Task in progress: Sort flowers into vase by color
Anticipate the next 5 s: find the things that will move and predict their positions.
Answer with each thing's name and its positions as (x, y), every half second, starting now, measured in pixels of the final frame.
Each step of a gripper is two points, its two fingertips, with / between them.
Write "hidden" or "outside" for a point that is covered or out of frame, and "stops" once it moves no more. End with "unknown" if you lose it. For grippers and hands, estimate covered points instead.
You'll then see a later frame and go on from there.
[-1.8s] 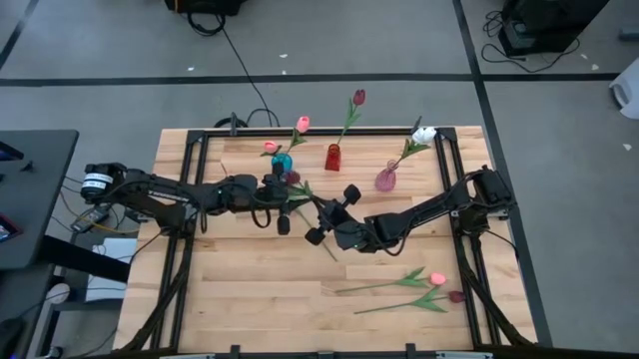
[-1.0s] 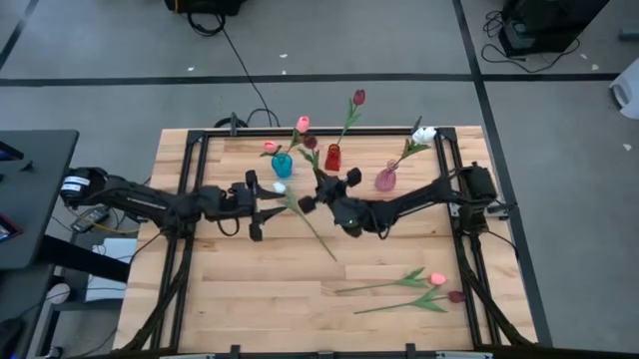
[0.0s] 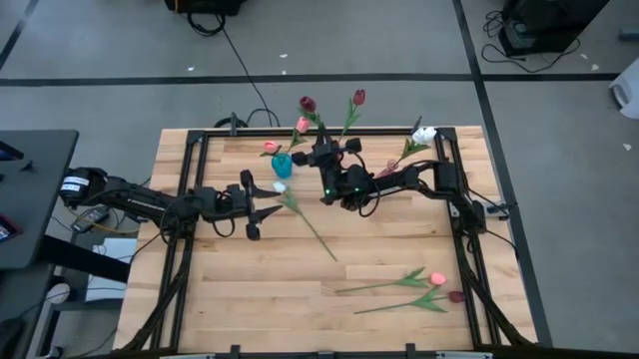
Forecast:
robot's right gripper: (321, 123)/(322, 123) (331, 129)/(331, 129) (329, 134)/(329, 134) (323, 140)/(324, 139) (323, 140)/(323, 140) (320, 143)/(326, 141) (321, 149)/(329, 147) (305, 188)/(314, 183) (299, 228)/(303, 221) (299, 223)/(303, 217) (300, 215)/(303, 211)

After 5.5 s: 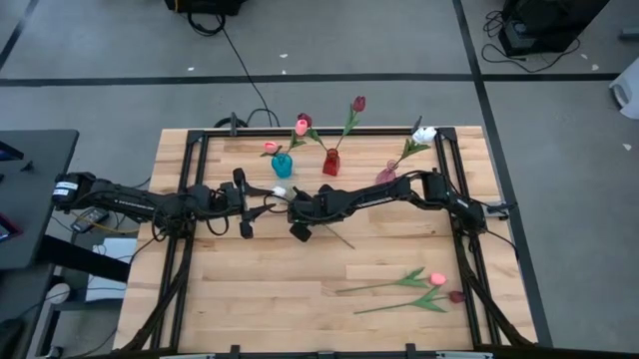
white tulip: (312, 215) (321, 216) (330, 217) (335, 216) (348, 200) (371, 170) (374, 153) (371, 146) (374, 141) (376, 136) (380, 138)
robot's right gripper: (307, 212)/(307, 212) (315, 206)/(315, 206) (328, 210)/(328, 210) (336, 215)/(336, 215) (345, 197)/(346, 196) (363, 179)/(363, 179) (368, 152)/(368, 152) (371, 143)/(371, 143) (368, 145)/(368, 145) (374, 134)/(374, 134) (379, 140)/(379, 140)

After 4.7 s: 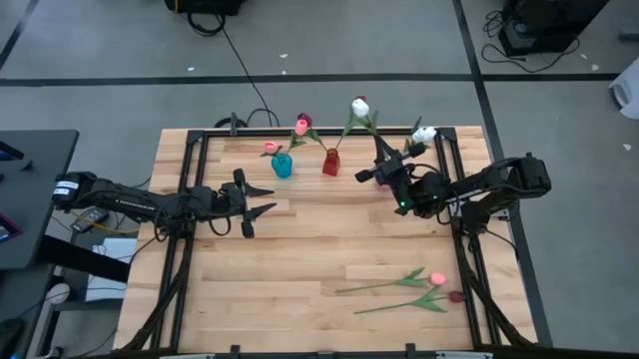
white tulip: (376, 135) (383, 141) (389, 150) (389, 160) stops
robot's left gripper: (275, 192)/(277, 203) (275, 193)/(277, 204) (275, 193)/(277, 204) (275, 193)/(277, 204) (277, 204)/(276, 216) (281, 214)/(279, 226) (297, 223)/(296, 234) (327, 239)/(326, 250) (355, 252)/(354, 263) (378, 267)/(377, 278) (391, 278)/(389, 289)
robot's right gripper: (375, 134)/(375, 134) (381, 144)/(382, 144) (388, 150)/(392, 149) (384, 167)/(396, 162) (366, 196)/(377, 187) (338, 221)/(340, 211) (353, 200)/(356, 189) (369, 198)/(371, 188) (383, 191)/(386, 181) (387, 194)/(390, 184) (394, 186)/(397, 176)

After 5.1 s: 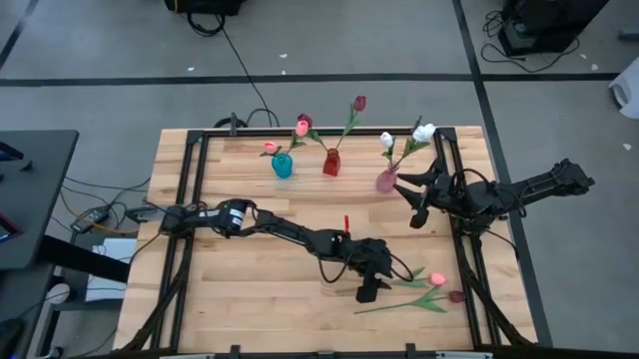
pink tulip: (394, 282) (394, 282) (392, 280) (377, 264) (355, 234) (338, 203) (336, 191) (338, 192) stops
robot's left gripper: (392, 278)/(390, 289) (393, 276)/(392, 287) (388, 282)/(388, 283) (373, 264)/(373, 264) (346, 234)/(346, 234) (329, 205)/(329, 205) (329, 192)/(329, 193) (331, 194)/(331, 194) (335, 199)/(335, 200) stops
robot's right gripper: (394, 185)/(397, 175) (396, 180)/(400, 171) (396, 181)/(400, 171) (403, 192)/(406, 182) (401, 198)/(403, 188) (380, 211)/(381, 200) (359, 206)/(362, 195) (348, 199)/(352, 186) (338, 210)/(339, 194) (336, 207)/(337, 195) (335, 199)/(336, 196)

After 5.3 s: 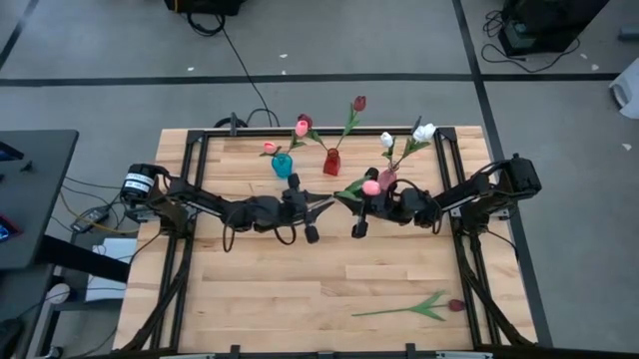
pink tulip: (338, 197) (330, 193) (326, 196) (324, 196) (317, 199) (295, 188) (268, 174) (256, 160) (264, 157) (272, 155) (277, 152)
robot's left gripper: (332, 196)/(334, 202) (329, 194)/(333, 201) (328, 192)/(332, 200) (328, 195)/(330, 198) (328, 196)/(328, 197) (293, 182)/(294, 183) (273, 179)/(273, 180) (264, 159)/(264, 160) (274, 155)/(274, 156) (272, 150)/(273, 151) (274, 150)/(275, 150)
robot's right gripper: (334, 193)/(334, 192) (329, 191)/(329, 189) (322, 195)/(322, 194) (322, 196)/(323, 195) stops

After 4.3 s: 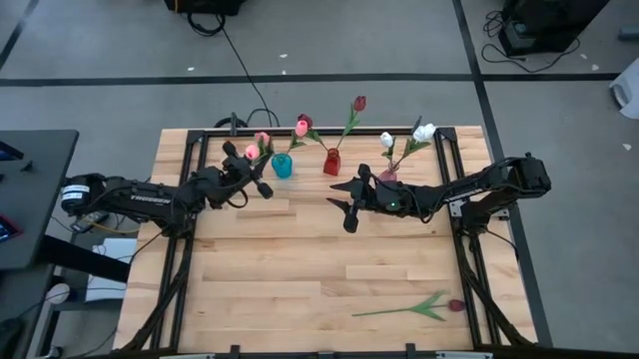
pink tulip: (270, 157) (275, 153) (280, 150) (283, 149) stops
robot's left gripper: (272, 151)/(273, 152) (272, 150)/(273, 151) (280, 153)/(281, 153) (283, 155)/(285, 158) (276, 155)/(283, 163) (287, 201)/(291, 211) (332, 247)/(333, 257) (360, 275)/(359, 286) (371, 293)/(370, 304) (369, 303)/(367, 314) (360, 309)/(358, 320)
robot's right gripper: (326, 199)/(330, 187) (326, 199)/(330, 187) (326, 199)/(330, 187) (327, 199)/(330, 187) (332, 199)/(335, 187) (349, 201)/(353, 189) (370, 194)/(374, 181) (381, 189)/(386, 178) (378, 197)/(382, 186) (390, 201)/(393, 189) (384, 206)/(388, 195)

